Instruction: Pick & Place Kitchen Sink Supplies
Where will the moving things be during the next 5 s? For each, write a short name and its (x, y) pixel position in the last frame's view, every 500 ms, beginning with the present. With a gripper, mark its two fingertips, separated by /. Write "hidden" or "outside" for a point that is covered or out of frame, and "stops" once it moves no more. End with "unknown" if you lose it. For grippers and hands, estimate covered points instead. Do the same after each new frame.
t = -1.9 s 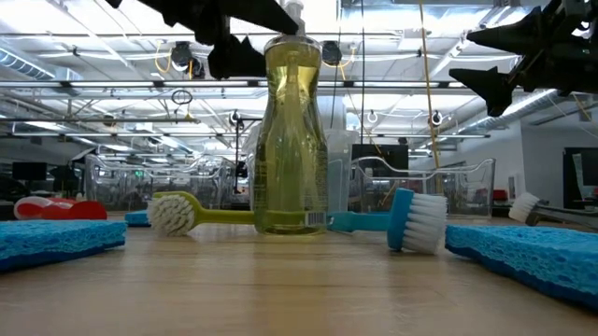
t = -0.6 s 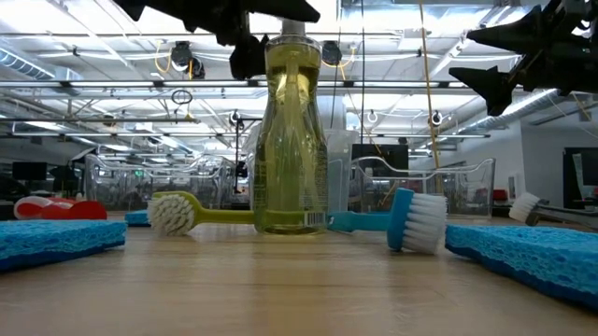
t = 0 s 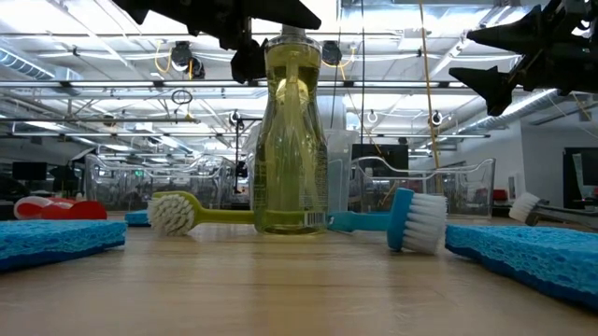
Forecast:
yellow soap pump bottle: (291, 133) (291, 133) (291, 133) (291, 133) (291, 133) (291, 134) (291, 134) (290, 135) (289, 135) (285, 133) (300, 58)
robot's left gripper: (306, 70)/(317, 26) (305, 72)/(317, 28) (305, 73)/(316, 29) (304, 73)/(316, 29) (304, 74)/(316, 30) (301, 79)/(314, 37) (301, 78)/(315, 37) (300, 77)/(315, 43) (306, 66)/(311, 49) (312, 50)/(316, 37) outside

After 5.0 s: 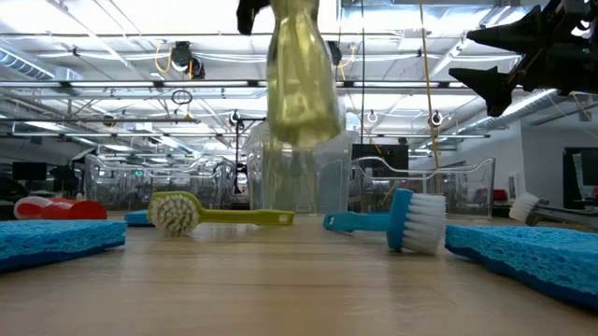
yellow soap pump bottle: (300, 58) (306, 21) (295, 38) (288, 61) (286, 93) (285, 121) (281, 135) (277, 151) (277, 155) stops
robot's left gripper: outside outside outside (290, 17)/(296, 12) (287, 44)/(296, 40) (290, 68)/(298, 65) (288, 83)/(297, 81) (283, 97)/(292, 95) (282, 101)/(291, 100) (280, 103)/(295, 100) (276, 98)/(297, 97)
robot's right gripper: (465, 41)/(450, 73) (466, 37)/(450, 70) (469, 26)/(452, 60) stops

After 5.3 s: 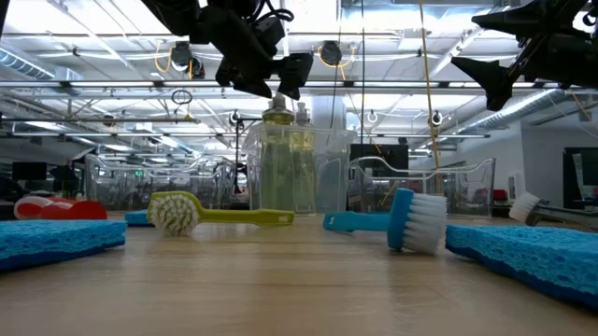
robot's left gripper: (272, 93)/(298, 94) (265, 80)/(291, 84) (256, 63)/(281, 65) (256, 51)/(273, 35) (247, 40)/(262, 9) (265, 2)/outside (246, 20)/outside (213, 36)/outside (211, 54)/(201, 9) (211, 59)/(201, 15) (210, 63)/(200, 19)
robot's right gripper: (469, 26)/(451, 62) (469, 26)/(451, 62) (470, 23)/(452, 60) (471, 21)/(452, 58) outside/(459, 37) outside outside outside outside outside outside

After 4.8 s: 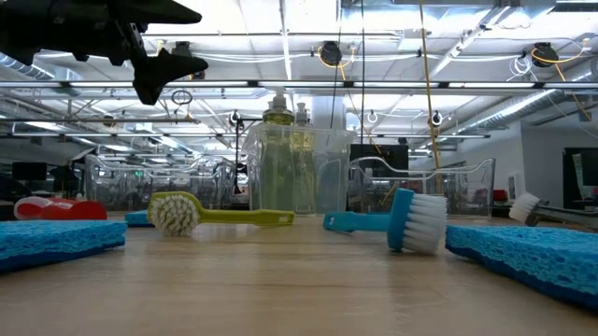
robot's left gripper: (210, 63)/(200, 19) (210, 63)/(200, 19) (210, 63)/(201, 18) (210, 63)/(201, 18) (210, 64)/(203, 19) (213, 56)/(207, 10) (212, 62)/(206, 17) (210, 59)/(202, 11) (205, 53)/(193, 1) stops

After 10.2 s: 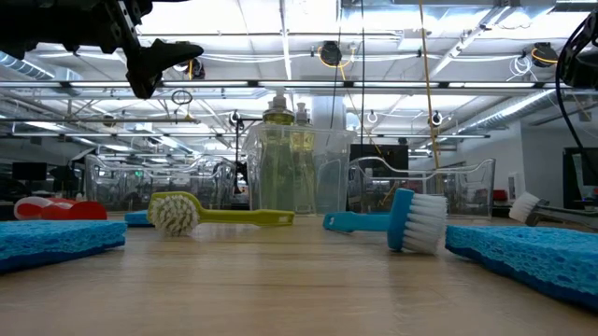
yellow soap pump bottle: hidden hidden hidden (457, 11) (394, 25) (353, 56) (329, 91) (323, 121) (318, 147) (316, 157) (316, 157)
robot's left gripper: (205, 48)/outside (205, 48)/outside (205, 48)/outside (205, 48)/outside (209, 50)/(197, 7) (214, 52)/(203, 15) (218, 58)/(209, 23) (221, 63)/(214, 29) (221, 63)/(213, 28) (220, 67)/(212, 32) (220, 68)/(212, 34)
robot's right gripper: outside outside outside outside outside outside (324, 29)/(327, 34) (309, 64)/(313, 67) (302, 91)/(306, 94) (300, 98)/(304, 100) (300, 99)/(305, 102)

